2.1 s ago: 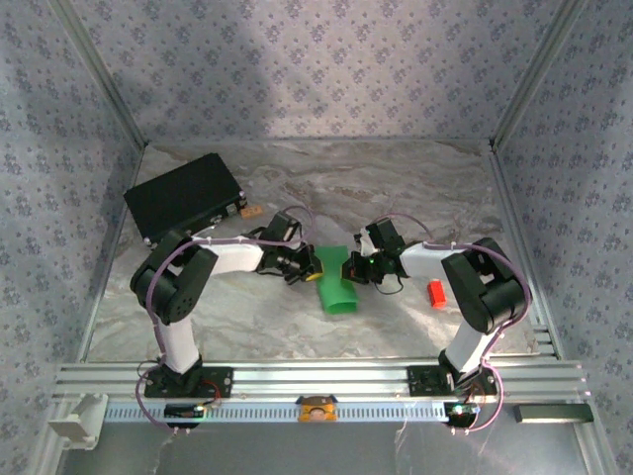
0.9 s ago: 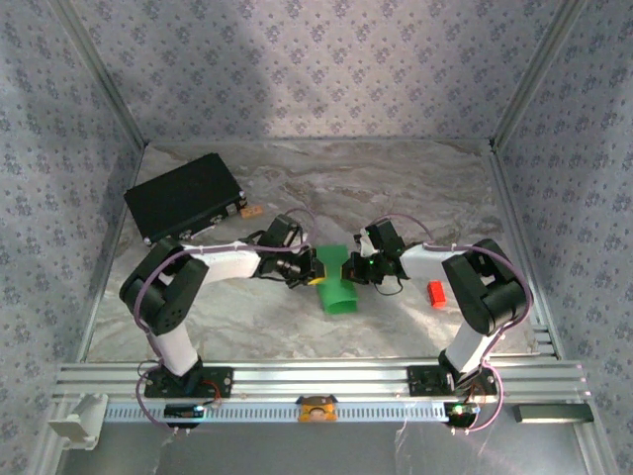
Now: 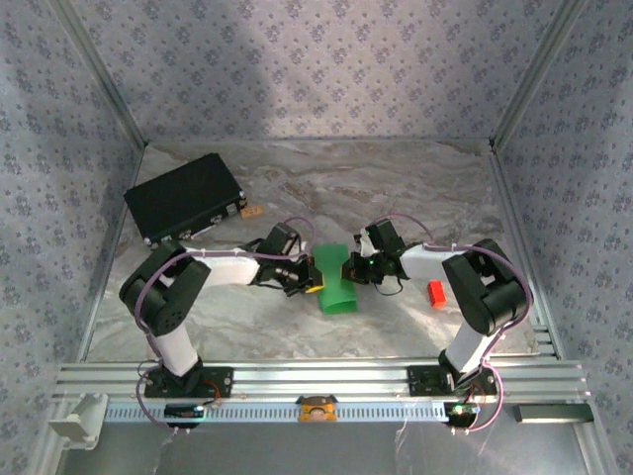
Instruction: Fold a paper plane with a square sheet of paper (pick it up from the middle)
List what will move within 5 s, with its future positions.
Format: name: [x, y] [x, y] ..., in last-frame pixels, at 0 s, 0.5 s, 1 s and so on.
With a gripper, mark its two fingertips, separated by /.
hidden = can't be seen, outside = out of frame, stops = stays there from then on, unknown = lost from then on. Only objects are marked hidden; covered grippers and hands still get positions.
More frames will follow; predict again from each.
robot's left gripper: [323, 287]/[323, 287] [327, 299]/[327, 299] [324, 297]/[325, 297] [327, 305]/[328, 304] [324, 315]/[324, 315] [321, 302]/[322, 302] [325, 287]/[325, 287] [322, 287]/[323, 286] [323, 278]/[323, 278] [325, 262]/[325, 262] [321, 261]/[321, 261]

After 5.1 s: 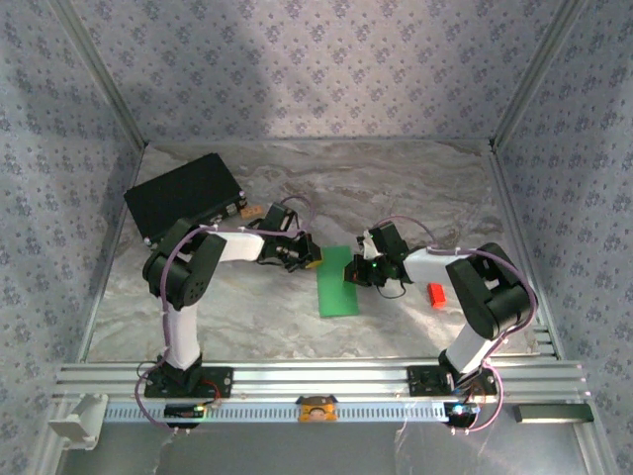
robot's left gripper: [321, 261]/[322, 260] [326, 251]/[326, 251] [324, 253]/[324, 253] [324, 253]/[324, 253] [324, 253]/[324, 253] [324, 253]/[324, 253] [325, 254]/[326, 254] [326, 254]/[326, 254] [327, 255]/[327, 255] [327, 255]/[328, 254] [323, 242]/[333, 238]
robot's right gripper: [345, 278]/[346, 278] [346, 278]/[346, 279] [352, 277]/[365, 282] [353, 304]/[365, 309] [353, 311]/[363, 317] [348, 304]/[357, 309] [341, 284]/[352, 290] [342, 285]/[354, 292] [345, 287]/[355, 294] [347, 282]/[351, 285] [349, 279]/[350, 279]

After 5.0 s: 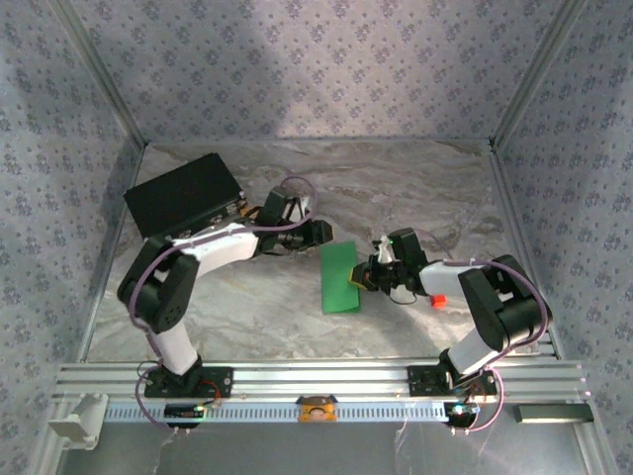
robot's left gripper: [322, 241]/[333, 237] [317, 261]/[328, 264] [335, 289]/[350, 303] [336, 288]/[351, 305] [337, 290]/[354, 312] [338, 290]/[355, 315] [344, 290]/[355, 307] [349, 299]/[350, 299] [348, 290]/[349, 290] [354, 289]/[355, 289] [350, 288]/[350, 288]
robot's right gripper: [349, 278]/[350, 279] [346, 272]/[349, 275] [346, 272]/[348, 274] [346, 273]/[348, 275] [347, 271]/[349, 273] [347, 271]/[349, 273] [347, 271]/[349, 273] [347, 270]/[350, 272] [366, 263]/[371, 268] [376, 274]/[378, 276] [360, 292]/[360, 292]

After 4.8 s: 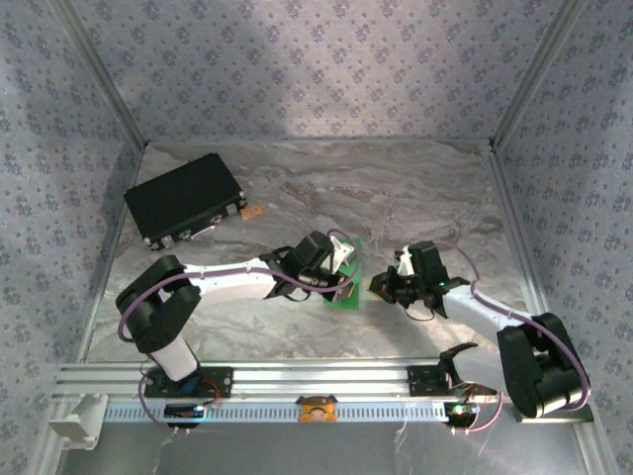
robot's left gripper: [351, 289]/[352, 289] [349, 288]/[349, 288] [348, 288]/[348, 288] [348, 288]/[348, 288] [346, 288]/[350, 289] [347, 289]/[347, 289] [347, 287]/[347, 287] [339, 278]/[339, 278] [335, 285]/[335, 285] [337, 291]/[337, 291] [339, 290]/[339, 290]
robot's right gripper: [368, 288]/[368, 288] [354, 294]/[355, 295] [361, 296]/[362, 296] [355, 293]/[356, 293] [353, 289]/[353, 289] [354, 289]/[354, 289] [356, 293]/[357, 293] stops

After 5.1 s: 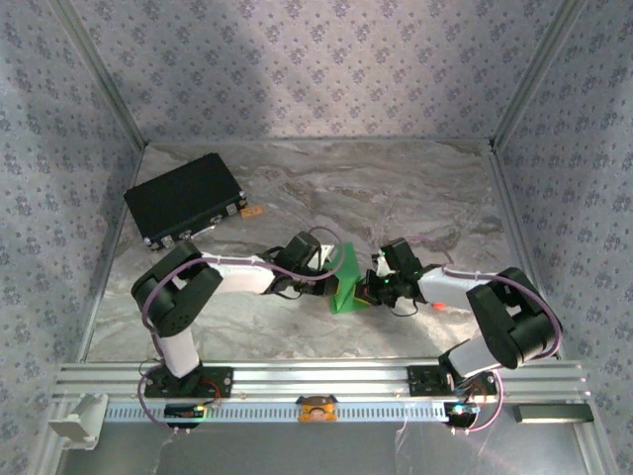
robot's right gripper: [355, 296]/[355, 296] [354, 296]/[355, 296] [354, 295]/[355, 296] [354, 295]/[355, 296] [355, 295]/[355, 296] [354, 295]/[355, 296] [355, 290]/[355, 290] [340, 281]/[340, 281] [342, 288]/[343, 288] [345, 276]/[346, 277] [351, 281]/[352, 281]

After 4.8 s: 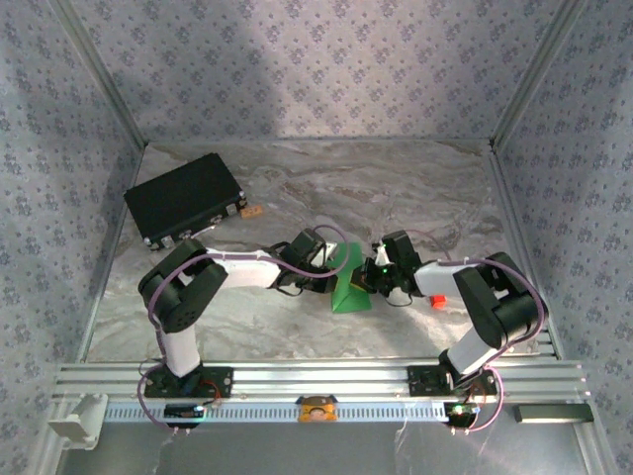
robot's left gripper: [335, 286]/[335, 286] [335, 286]/[335, 286] [335, 286]/[335, 286] [335, 286]/[335, 286] [335, 286]/[335, 286] [334, 285]/[338, 286] [337, 274]/[340, 274] [347, 299]/[347, 299] [350, 300]/[350, 300] [344, 305]/[345, 305] [337, 311]/[337, 311]
robot's right gripper: [350, 281]/[351, 281] [357, 272]/[357, 273] [364, 274]/[364, 274] [362, 269]/[363, 269] [348, 283]/[348, 284] stops

